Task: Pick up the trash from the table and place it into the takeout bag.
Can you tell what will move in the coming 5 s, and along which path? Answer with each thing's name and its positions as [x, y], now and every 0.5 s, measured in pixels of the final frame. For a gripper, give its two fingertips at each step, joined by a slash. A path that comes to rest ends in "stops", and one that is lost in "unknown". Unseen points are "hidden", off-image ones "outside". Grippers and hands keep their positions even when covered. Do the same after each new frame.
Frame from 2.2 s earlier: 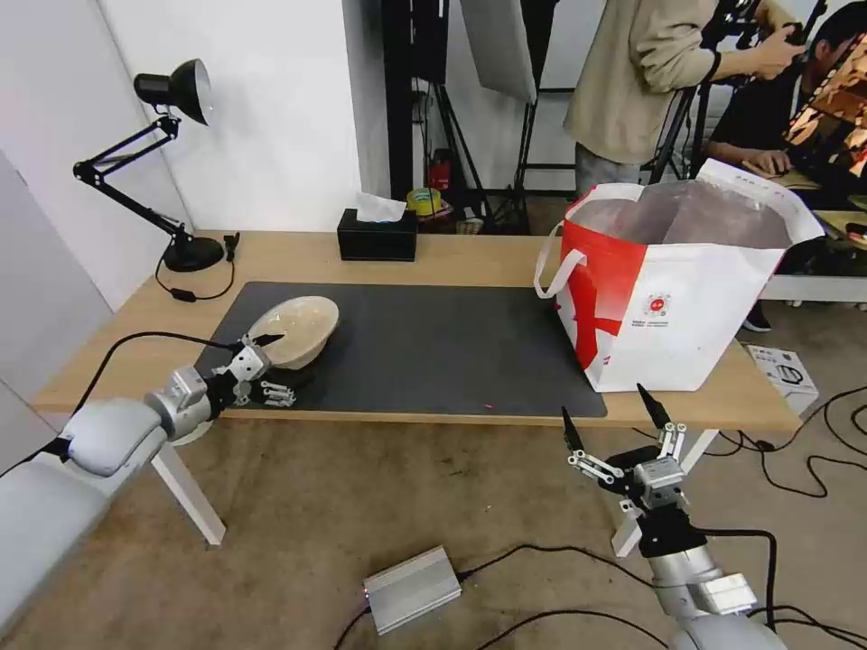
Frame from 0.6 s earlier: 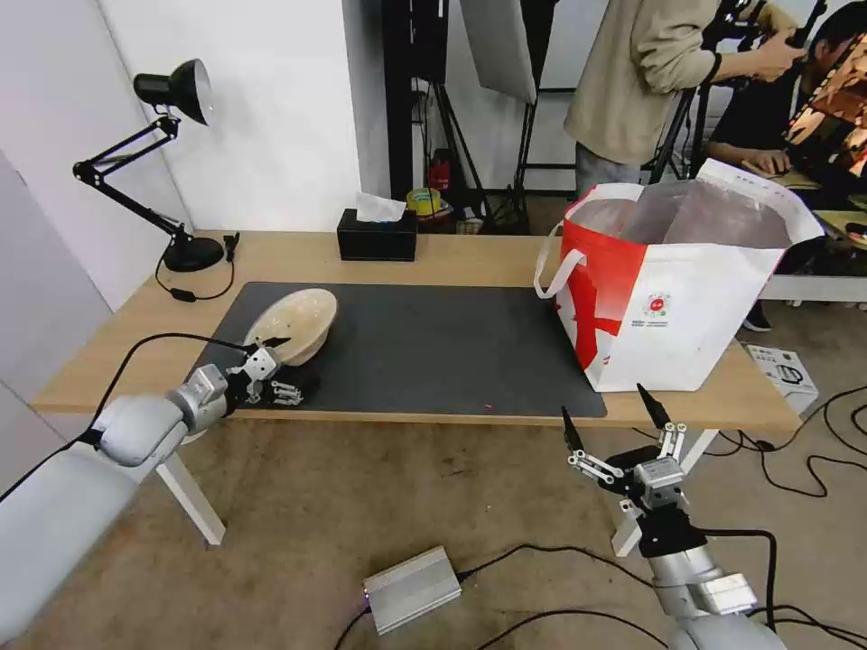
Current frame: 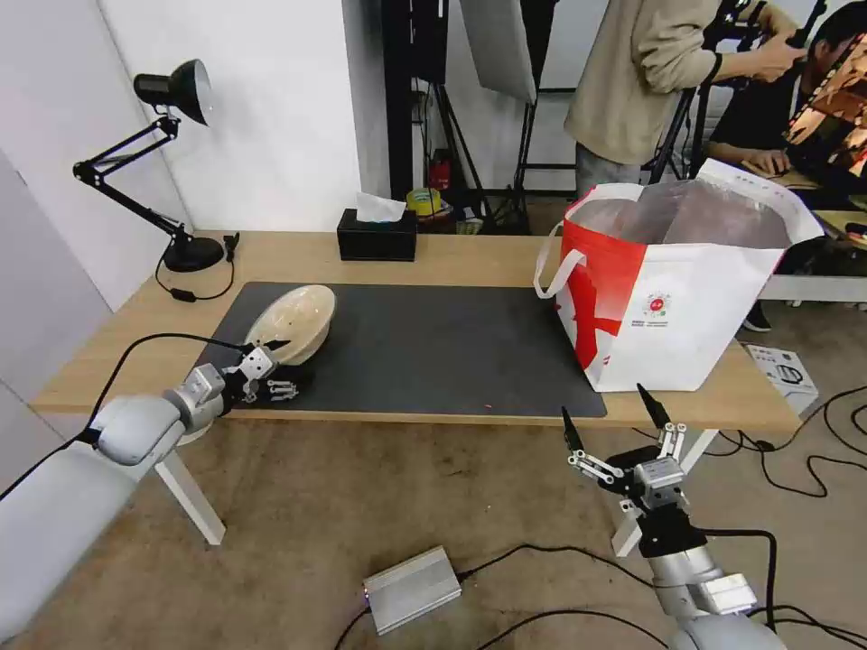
beige paper bowl: [291, 325] [293, 325] [295, 325] [294, 326] [293, 326] [284, 321] [271, 301] [280, 240] [322, 139] [397, 122] [471, 105]
robot's left gripper: [286, 342]/[312, 374] [293, 349]/[304, 363] [299, 352]/[304, 358] [301, 353]/[302, 355] [298, 350]/[299, 351] [293, 342]/[294, 343] [282, 323]/[283, 324] [292, 267]/[294, 268] [328, 181]/[329, 183] [397, 138]/[398, 139] [476, 123]/[476, 125]

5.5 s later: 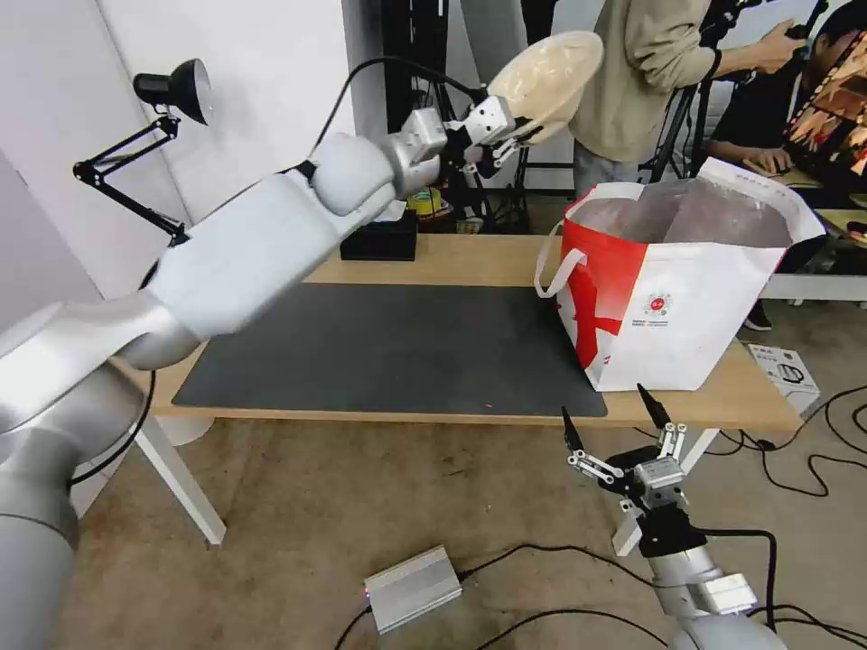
beige paper bowl: [546, 88] [582, 109] [618, 130] [627, 145] [626, 162] [616, 171] [618, 166] [619, 182] [622, 196] stops
robot's left gripper: [539, 125]/[539, 127] [573, 143]/[573, 145] [606, 160]/[606, 162] [629, 176]/[629, 178] [618, 194]/[618, 195] [613, 199]/[613, 200] [614, 196]/[614, 197] [618, 177]/[626, 197] [612, 170]/[629, 207] [608, 164]/[629, 211] [605, 156]/[631, 212]

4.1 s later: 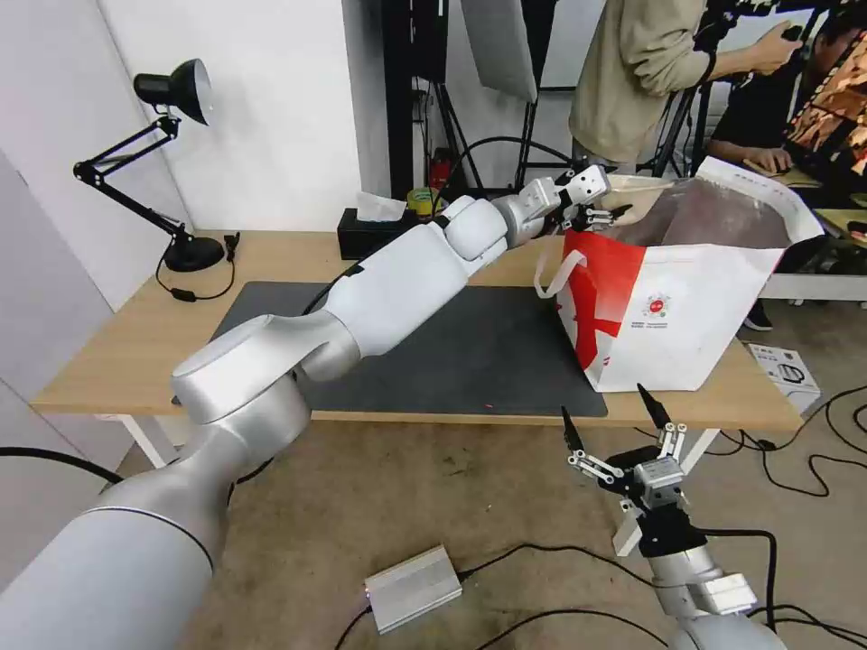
robot's left gripper: [611, 168]/[629, 209] [606, 162]/[629, 212] [606, 154]/[632, 210] [614, 140]/[642, 197] [616, 141]/[643, 199] [611, 154]/[637, 210] [606, 153]/[633, 209] [604, 159]/[635, 212] [611, 153]/[645, 205] [618, 160]/[642, 218] [616, 170]/[643, 225]

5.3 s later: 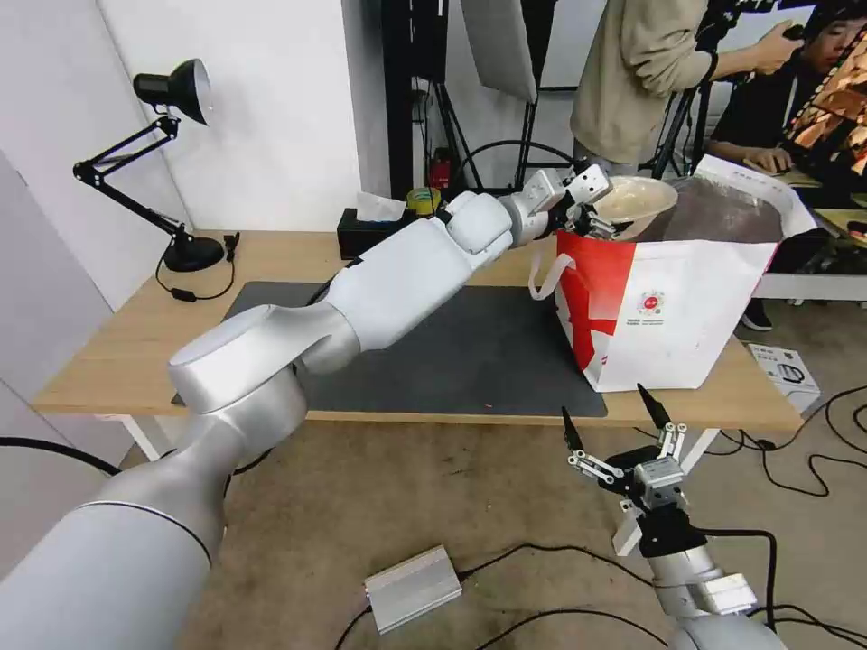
robot's left gripper: [603, 173]/[632, 224] [605, 180]/[627, 235] [623, 163]/[646, 220] [627, 152]/[650, 211] [636, 123]/[662, 184] [588, 36]/[640, 92] outside/[513, 33] [307, 104]/[383, 131] [234, 213]/[316, 232] [175, 273]/[267, 280] [174, 326]/[272, 330]

